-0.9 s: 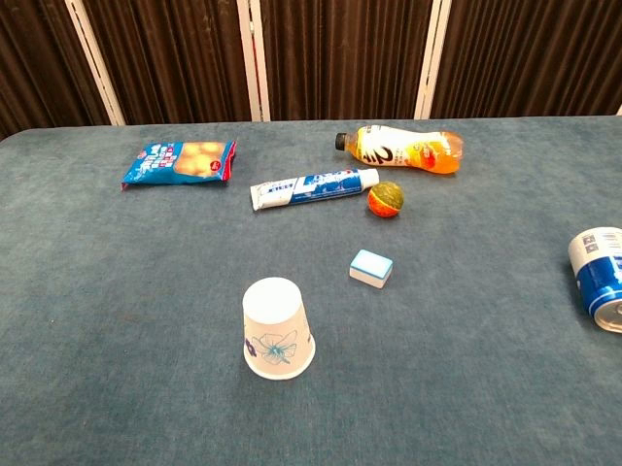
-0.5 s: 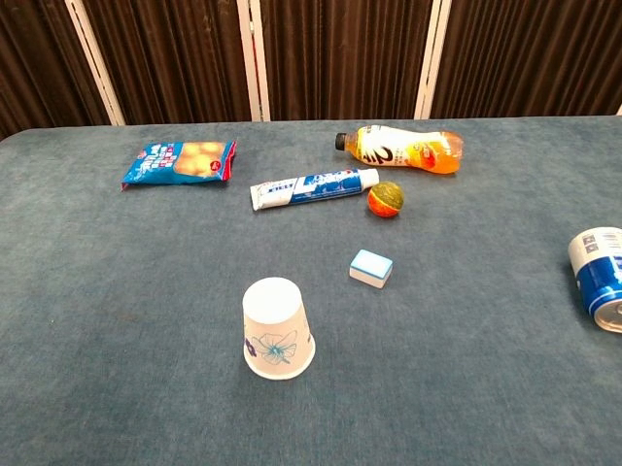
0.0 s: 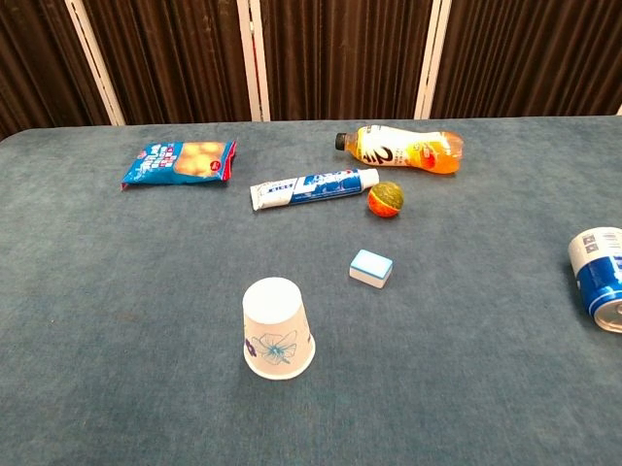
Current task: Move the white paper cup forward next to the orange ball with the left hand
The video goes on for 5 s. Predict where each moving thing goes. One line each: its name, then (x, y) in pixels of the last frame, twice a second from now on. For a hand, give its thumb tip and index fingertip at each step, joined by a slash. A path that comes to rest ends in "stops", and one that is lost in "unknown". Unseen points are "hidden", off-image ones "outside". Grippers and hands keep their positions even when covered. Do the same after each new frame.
white paper cup with flower print: (278, 328) (278, 328) (278, 328) (278, 328) (278, 329) (278, 328) (278, 328) (279, 327) (282, 312) (302, 253) (346, 228)
left five-fingered robot hand: outside (12, 237)/(95, 100) (164, 264)/(260, 156) (240, 299)/(330, 214) (267, 314)/(339, 249) (271, 305)/(348, 224) (260, 321)/(340, 240) (261, 328)/(327, 264) (266, 314)/(324, 254) (288, 252)/(338, 193) (341, 227)/(379, 171)

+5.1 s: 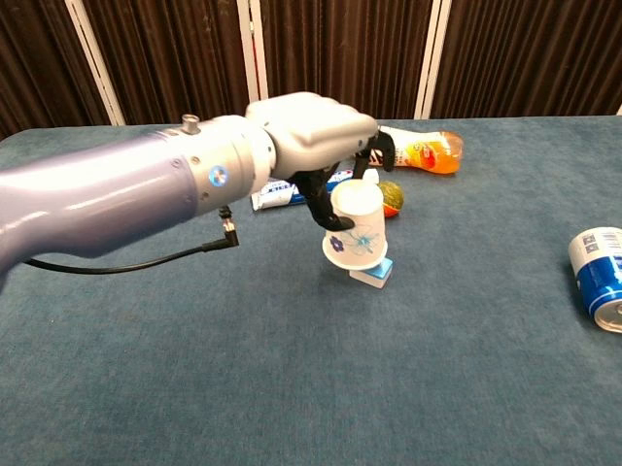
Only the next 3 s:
white paper cup with flower print: (356, 225) (378, 250) stops
left five-fingered robot hand: (353, 224)/(389, 169) (375, 252)/(413, 195) (353, 254)/(404, 168) (204, 153)/(256, 38) (47, 131)/(86, 1) outside outside

